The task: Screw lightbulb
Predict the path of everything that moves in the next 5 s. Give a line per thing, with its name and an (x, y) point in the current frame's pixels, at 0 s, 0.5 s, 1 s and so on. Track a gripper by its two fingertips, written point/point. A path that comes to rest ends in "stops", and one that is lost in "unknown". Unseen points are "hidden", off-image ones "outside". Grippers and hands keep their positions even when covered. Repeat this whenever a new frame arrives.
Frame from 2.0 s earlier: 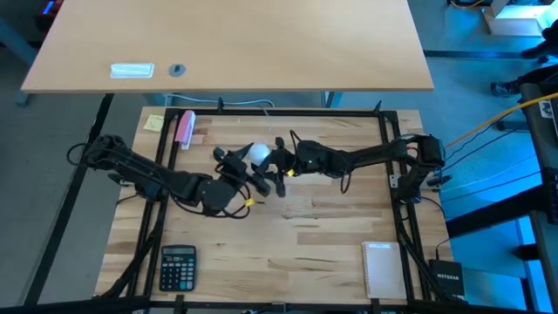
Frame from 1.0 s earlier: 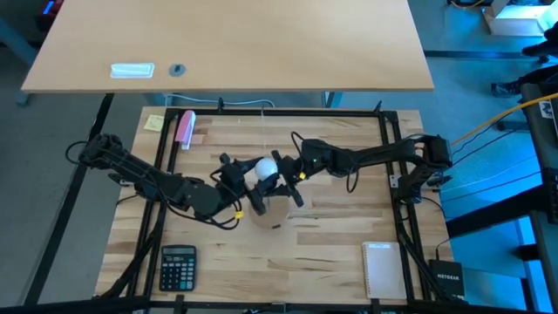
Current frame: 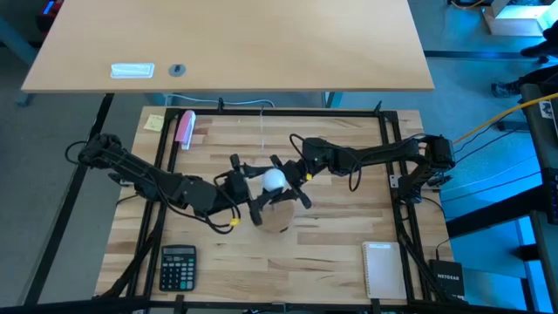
robot's right gripper: (268, 202)/(263, 194) (267, 198)/(263, 189) (261, 197)/(259, 189) (268, 193)/(264, 172) (290, 183)/(288, 160) (284, 167)/(290, 143) (287, 190)/(292, 166) (279, 199)/(283, 177) (267, 196)/(272, 178) (261, 193)/(265, 178) (260, 193)/(262, 184)

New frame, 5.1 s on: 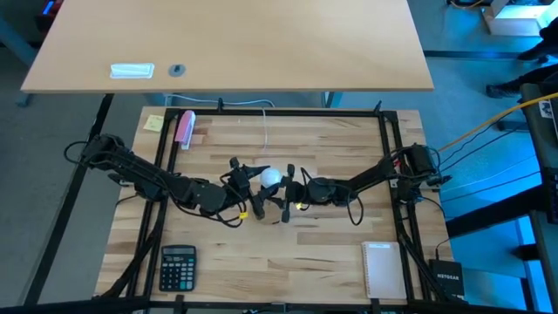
white lightbulb: (270, 178) (276, 193) (282, 208) (282, 203) (278, 189) (270, 163) (269, 157) (269, 156) (269, 156) (269, 159) (273, 172)
lamp with round wooden base: (270, 201) (281, 216) (291, 231) (286, 227) (279, 213) (276, 187) (277, 182) (277, 181) (277, 181) (278, 184) (280, 199)
robot's left gripper: (271, 169)/(279, 183) (277, 181)/(282, 197) (289, 194)/(286, 212) (290, 189)/(287, 211) (274, 179)/(276, 204) (259, 162)/(270, 183) (255, 145)/(270, 162) (258, 147)/(276, 162) (261, 144)/(279, 158) (265, 148)/(278, 158) (268, 159)/(279, 171)
robot's right gripper: (261, 193)/(262, 184) (270, 212)/(267, 203) (285, 235)/(278, 227) (280, 230)/(274, 222) (270, 211)/(268, 202) (268, 178)/(269, 169) (266, 172)/(268, 164) (266, 170)/(268, 161) (266, 170)/(269, 162) (266, 170)/(269, 162) (267, 188)/(267, 179)

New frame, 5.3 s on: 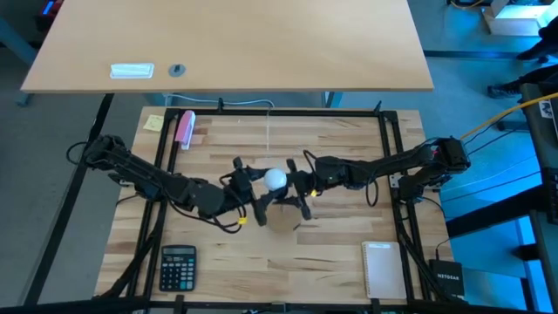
white lightbulb: (276, 180) (283, 196) (288, 208) (284, 198) (277, 174) (275, 153) (276, 147) (275, 148) (274, 153) (277, 168) (291, 194)
lamp with round wooden base: (282, 208) (288, 223) (299, 234) (290, 226) (281, 200) (276, 178) (276, 173) (276, 173) (277, 177) (281, 194) (297, 221)
robot's left gripper: (277, 168)/(285, 183) (290, 188)/(291, 206) (295, 199)/(291, 217) (294, 188)/(290, 214) (263, 162)/(271, 186) (258, 152)/(272, 171) (264, 145)/(282, 164) (266, 137)/(286, 152) (270, 142)/(284, 153) (272, 154)/(284, 168) (297, 182)/(299, 201)
robot's right gripper: (272, 204)/(269, 195) (280, 220)/(275, 212) (292, 235)/(285, 228) (282, 223)/(276, 214) (267, 193)/(266, 184) (267, 162)/(269, 153) (267, 162)/(269, 153) (267, 162)/(270, 154) (267, 163)/(269, 154) (270, 187)/(268, 177) (290, 220)/(283, 212)

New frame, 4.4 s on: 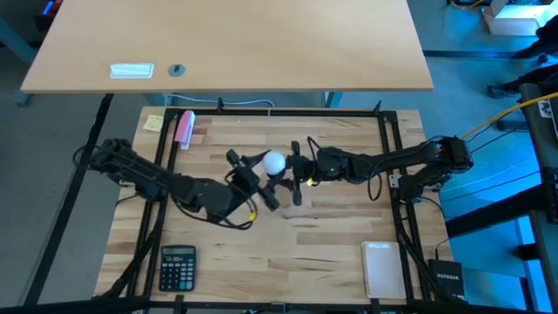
white lightbulb: (274, 163) (288, 189) (291, 194) (285, 183) (284, 168) (281, 159) (276, 160) (277, 162) (280, 166) (288, 195) (292, 204)
lamp with round wooden base: (278, 188) (294, 215) (297, 219) (291, 210) (289, 194) (287, 185) (284, 186) (285, 188) (287, 194) (297, 218) (300, 223)
robot's left gripper: (272, 151)/(284, 165) (292, 174)/(297, 192) (300, 188)/(298, 207) (297, 178)/(298, 207) (279, 171)/(285, 197) (264, 158)/(277, 179) (266, 147)/(283, 164) (271, 149)/(285, 164) (278, 159)/(287, 172) (292, 189)/(293, 206) (296, 189)/(295, 213)
robot's right gripper: (267, 180)/(267, 171) (287, 216)/(280, 208) (290, 221)/(283, 213) (280, 204)/(276, 196) (282, 185)/(281, 176) (276, 178)/(277, 170) (275, 178)/(276, 169) (275, 178)/(276, 169) (276, 186)/(275, 177) (292, 225)/(286, 217) (292, 226)/(286, 218)

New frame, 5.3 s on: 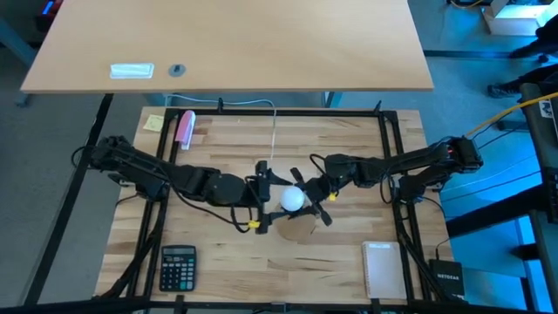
white lightbulb: (292, 199) (291, 180) (291, 160) (290, 154) (290, 154) (290, 155) (291, 161) (293, 176) (298, 193) (301, 201) (306, 194)
lamp with round wooden base: (295, 218) (294, 201) (293, 184) (293, 177) (293, 177) (293, 178) (293, 185) (296, 201) (302, 216) (303, 221) (301, 213)
robot's left gripper: (292, 185)/(293, 211) (270, 169)/(278, 194) (270, 158)/(282, 178) (279, 143)/(296, 159) (285, 144)/(301, 159) (286, 146)/(298, 156) (289, 150)/(300, 162) (295, 164)/(302, 179) (305, 184)/(305, 201) (308, 186)/(306, 207) (291, 169)/(293, 196)
robot's right gripper: (287, 218)/(282, 209) (284, 198)/(282, 188) (283, 170)/(284, 161) (282, 167)/(285, 159) (282, 168)/(285, 160) (282, 168)/(285, 160) (283, 175)/(284, 167) (285, 196)/(282, 187) (298, 218)/(291, 211) (299, 224)/(291, 216) (297, 213)/(291, 204)

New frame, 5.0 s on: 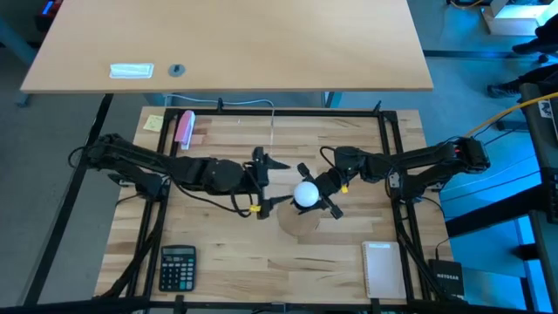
white lightbulb: (306, 194) (297, 178) (289, 160) (287, 156) (287, 155) (290, 164) (301, 188) (305, 190) (301, 182) (289, 162) (287, 153)
lamp with round wooden base: (301, 213) (296, 198) (291, 184) (289, 181) (289, 181) (293, 192) (306, 217) (303, 223) (299, 215) (294, 190) (294, 180)
robot's left gripper: (291, 169)/(293, 196) (277, 161)/(284, 185) (270, 148)/(283, 168) (281, 144)/(297, 162) (284, 146)/(296, 159) (289, 154)/(297, 167) (305, 179)/(306, 195) (309, 189)/(306, 206) (295, 170)/(297, 194) (273, 149)/(285, 167) (278, 140)/(293, 154)
robot's right gripper: (297, 213)/(291, 204) (290, 194)/(287, 185) (281, 174)/(281, 166) (280, 172)/(281, 164) (280, 172)/(281, 164) (282, 184)/(281, 176) (301, 215)/(294, 209) (308, 228)/(299, 222) (294, 211)/(288, 203) (284, 171)/(285, 162) (282, 169)/(284, 161)

